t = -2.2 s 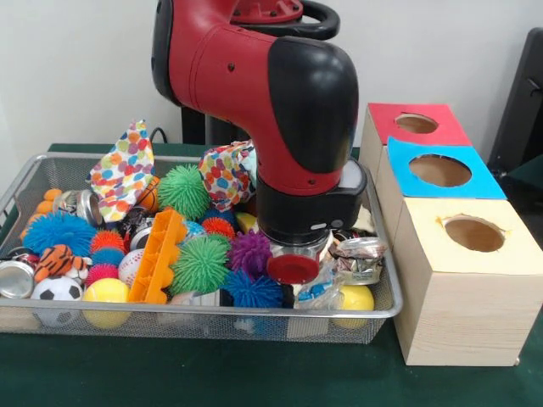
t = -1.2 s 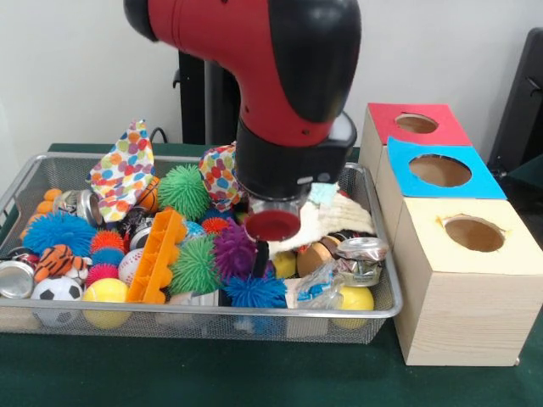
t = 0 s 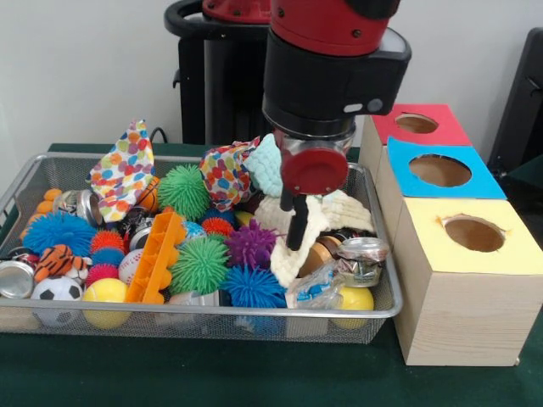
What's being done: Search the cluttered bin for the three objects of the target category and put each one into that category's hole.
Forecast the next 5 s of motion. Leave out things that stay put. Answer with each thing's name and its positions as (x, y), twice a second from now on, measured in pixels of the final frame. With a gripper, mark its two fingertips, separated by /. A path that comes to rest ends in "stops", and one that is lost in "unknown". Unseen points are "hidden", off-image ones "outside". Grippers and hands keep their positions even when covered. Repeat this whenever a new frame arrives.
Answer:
gripper: (285, 233)/(278, 204) (302, 252)/(294, 223) (302, 297)/(292, 266) (319, 312)/(307, 281) (357, 308)/(342, 278) (351, 302)/(337, 273) (285, 275)/(277, 245) (258, 261)/(253, 233) (266, 270)/(260, 242) (288, 281)/(279, 253) (295, 289)/(286, 262)

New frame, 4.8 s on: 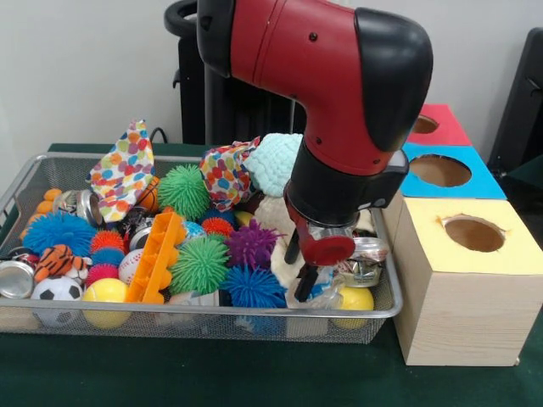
crushed clear plastic bottle: (316, 288) (327, 288) (334, 287) (336, 287) (339, 286) (342, 285) (350, 282) (358, 276) (364, 281) (365, 282) (376, 283)
crushed silver can: (361, 261) (361, 256) (361, 252) (361, 252) (361, 252) (361, 251) (361, 249) (361, 248) (359, 261) stops
smooth yellow ball: (351, 305) (351, 304) (352, 304) (352, 303) (354, 302) (356, 301) (358, 299) (361, 297) (350, 311) stops
gripper: (294, 287)/(284, 259) (301, 294)/(291, 267) (312, 295)/(300, 268) (312, 295)/(301, 268) (316, 298)/(304, 271) (318, 301)/(308, 274) (322, 303)/(312, 276) (336, 291)/(328, 265) (360, 282)/(354, 254) (349, 288)/(345, 259) (349, 316)/(339, 291)

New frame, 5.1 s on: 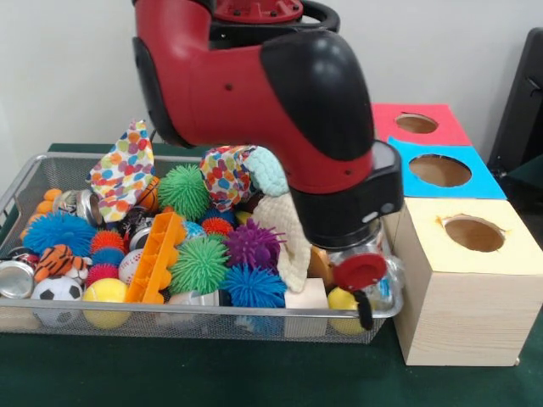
crushed clear plastic bottle: (378, 283) (383, 281) (390, 273) (394, 258) (400, 256) (380, 264) (379, 284) stops
wooden sorting box with three holes: (450, 231) (450, 231) (451, 231) (452, 231) (456, 230) (456, 230) (461, 229) (465, 227) (466, 227) (456, 230) (452, 231)
gripper: (360, 316)/(349, 291) (367, 313)/(355, 288) (381, 301)/(369, 276) (385, 283)/(376, 259) (388, 276)/(388, 276) (422, 277)/(422, 277) (430, 271)/(430, 271) (438, 264)/(438, 264) (439, 262)/(439, 262) (419, 241)/(419, 241) (412, 225)/(412, 225)

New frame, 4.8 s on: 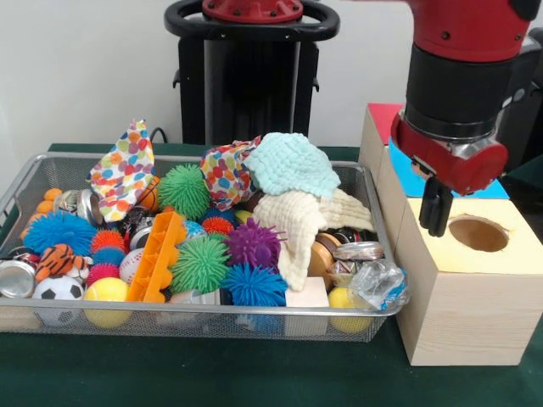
gripper: (421, 226)/(421, 226) (390, 227)/(390, 227) (331, 243)/(331, 243) (310, 275)/(302, 262) (320, 285)/(304, 261) (345, 284)/(328, 260) (357, 280)/(340, 256) (372, 280)/(355, 257) (385, 289)/(367, 266) (389, 292)/(371, 269) (396, 291)/(377, 268)

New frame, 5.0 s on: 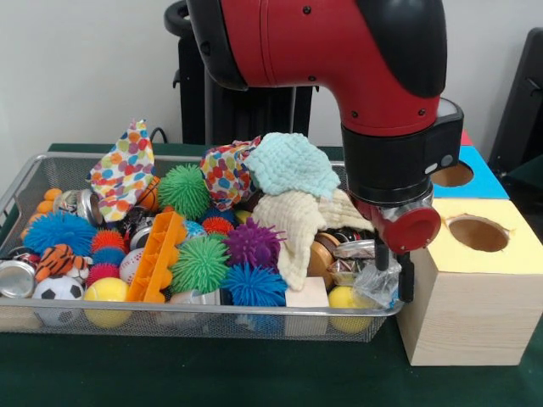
crushed clear plastic bottle: (380, 284) (379, 283) (382, 285) (384, 286) (378, 283) (376, 282) (375, 282) (371, 276) (368, 275) (365, 283) (358, 284)
crushed silver can: (355, 262) (354, 262) (354, 263) (354, 263) (354, 261) (354, 260) (353, 260) (353, 258) (353, 258) (352, 248) (351, 247)
smooth yellow ball: (350, 309) (350, 309) (350, 309) (350, 308) (350, 307) (350, 307) (350, 307) (350, 307) (350, 307) (349, 299) (347, 293)
gripper: (395, 291)/(377, 268) (395, 290)/(376, 267) (385, 277)/(383, 276) (382, 276)/(382, 276) (385, 280)/(378, 272) (390, 289)/(372, 266) (387, 288)/(368, 265) (383, 282)/(364, 259) (375, 281)/(357, 257) (356, 269)/(356, 269) (353, 276)/(353, 276)

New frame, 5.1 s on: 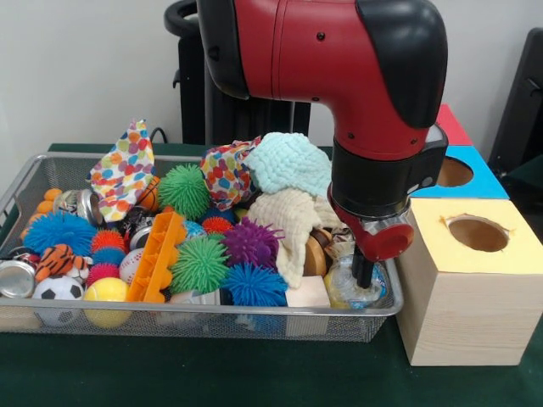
crushed clear plastic bottle: (357, 284) (356, 284) (351, 281) (349, 274) (352, 240) (352, 231) (350, 238) (350, 243) stops
crushed silver can: (350, 247) (350, 247) (349, 243) (347, 238) (348, 213) (349, 198) (348, 200) (349, 207) stops
gripper: (353, 276)/(353, 276) (354, 279)/(351, 273) (361, 290)/(345, 266) (354, 288)/(338, 263) (352, 238)/(338, 211) (360, 232)/(346, 205) (358, 240)/(345, 213) (334, 226)/(334, 226) (328, 236)/(328, 236) (332, 224)/(332, 224) (362, 171)/(362, 171)

